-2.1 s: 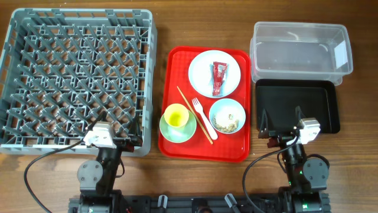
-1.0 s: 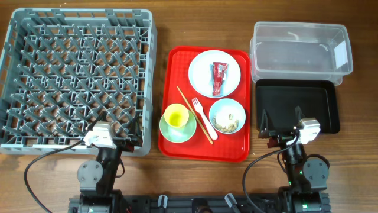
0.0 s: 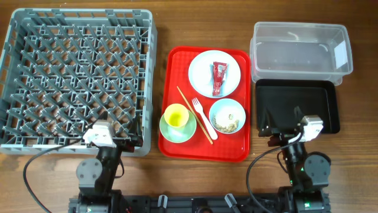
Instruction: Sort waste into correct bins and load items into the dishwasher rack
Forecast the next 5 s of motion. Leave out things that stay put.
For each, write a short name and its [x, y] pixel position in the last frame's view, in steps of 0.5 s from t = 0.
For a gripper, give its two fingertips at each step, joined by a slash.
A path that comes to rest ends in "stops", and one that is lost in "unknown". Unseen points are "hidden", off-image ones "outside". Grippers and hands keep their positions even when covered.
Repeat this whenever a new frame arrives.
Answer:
crumpled white napkin: [207, 73] [207, 73] [207, 73] [207, 73] [207, 73] [207, 73] hidden hidden hidden [253, 40] [263, 62]
robot's left gripper: [107, 112]/[137, 114] [107, 107]/[137, 104] [108, 104]/[138, 101] [108, 107]/[138, 104] stops
robot's right gripper: [267, 107]/[296, 107] [265, 77]/[297, 78] [254, 68]/[283, 69] [221, 52]/[252, 47] [201, 58]/[228, 58] [194, 72]/[215, 74] [199, 75]/[214, 78] [204, 76]/[211, 77] [211, 82]/[211, 82] [261, 41]/[263, 42] [260, 39]/[279, 50]

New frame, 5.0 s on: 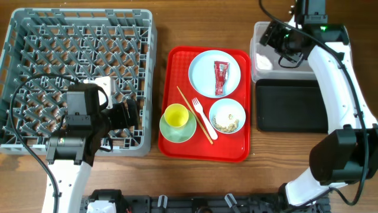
red wrapper: [220, 78] [220, 78] [220, 78] [220, 78] [224, 72] [254, 57] [280, 54] [282, 57] stops
robot's right gripper: [260, 39]/[279, 50] [213, 63]/[235, 66] [214, 81]/[230, 84] [217, 83]/[226, 85] [222, 85]/[222, 85] [263, 45]/[264, 46] [263, 40]/[288, 55] [236, 79]/[265, 84] [205, 106]/[227, 108] [206, 113]/[215, 115] [213, 114]/[214, 114]

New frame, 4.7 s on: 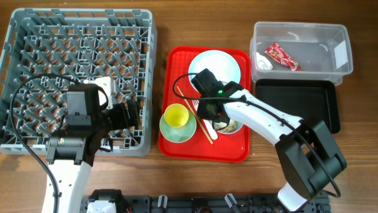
light blue bowl: [227, 116] [230, 110] [265, 92] [276, 98] [277, 94] [282, 90] [287, 87] [281, 85] [283, 74] [292, 57] [304, 36]
rice and food scraps: [226, 121] [229, 115] [264, 96] [280, 101] [284, 108] stops
robot's right gripper: [209, 114]/[211, 114] [215, 105]/[215, 105] [250, 82]/[251, 82] [269, 86]/[269, 86] [280, 84]/[280, 84] [292, 76]/[292, 77] [301, 74]/[301, 74] [286, 72]/[286, 73] [292, 63]/[292, 63] [308, 40]/[308, 40] [309, 32]/[309, 32]

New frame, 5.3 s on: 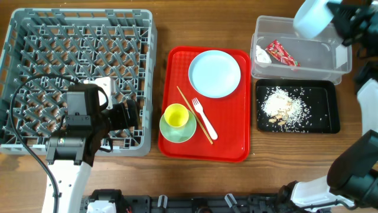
light blue bowl: [314, 17] [303, 3] [261, 30] [216, 70] [214, 75] stops
yellow cup: [177, 116] [177, 116] [177, 116] [177, 116] [177, 116] [177, 116] [177, 116] [183, 112] [183, 100] [176, 83] [172, 86]
green bowl: [178, 125] [178, 125] [178, 125] [178, 125] [178, 125] [178, 125] [178, 125] [178, 122] [179, 117] [181, 115] [181, 115]
robot's left gripper: [109, 109]/[138, 106] [109, 109]/[138, 106] [109, 109]/[138, 106] [109, 109]/[138, 106] [109, 109]/[138, 106] [109, 109]/[138, 106] [109, 109]/[138, 106] [109, 109]/[138, 106] [114, 102]/[143, 100] [159, 78]/[172, 89] [171, 85]/[171, 98]
robot's right gripper: outside outside [248, 23]/[249, 23] [208, 64]/[208, 64] [202, 77]/[205, 77] [196, 80]/[205, 80] [186, 111]/[196, 110] [192, 115]/[193, 115] [209, 85]/[209, 85] [185, 83]/[185, 83] [180, 87]/[180, 87]

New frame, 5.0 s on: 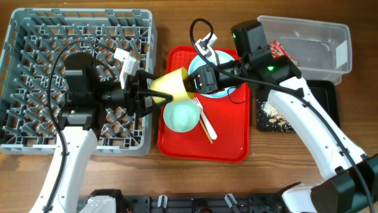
yellow cup: [171, 86] [171, 86] [172, 85] [159, 81] [123, 86] [95, 97] [96, 100] stops
robot's left gripper: [171, 85]/[171, 99] [171, 85]/[171, 99] [171, 87]/[171, 97] [158, 81]/[163, 85] [106, 94]/[120, 88] [85, 110]/[101, 103] [89, 105]/[104, 99] [83, 107]/[112, 95] [121, 86]/[150, 81] [184, 101]/[211, 110] [194, 121]/[207, 128]
robot's right gripper: [180, 87]/[180, 87] [179, 88]/[179, 88] [179, 88]/[180, 88] [196, 80]/[203, 82] [224, 85]/[233, 88] [228, 86]/[238, 89] [228, 86]/[238, 89] [230, 91]/[243, 94] [252, 86]/[278, 95] [259, 82]/[288, 93] [259, 82]/[288, 93]

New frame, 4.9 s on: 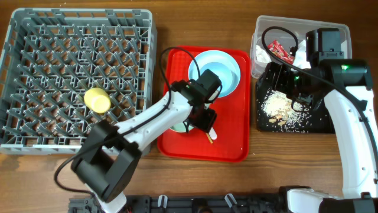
green bowl: [181, 115] [181, 115] [165, 92] [138, 64] [118, 53] [110, 47] [107, 46] [103, 46] [100, 46] [97, 47] [92, 53]
robot's left gripper: [194, 119]/[209, 127] [197, 122]/[197, 122] [194, 96]/[194, 96] [141, 61]/[141, 61] [117, 49]/[117, 49] [109, 46]/[109, 46] [108, 45]/[108, 45] [101, 45]/[101, 45] [102, 43]/[102, 43] [99, 50]/[99, 49] [76, 68]/[74, 57]

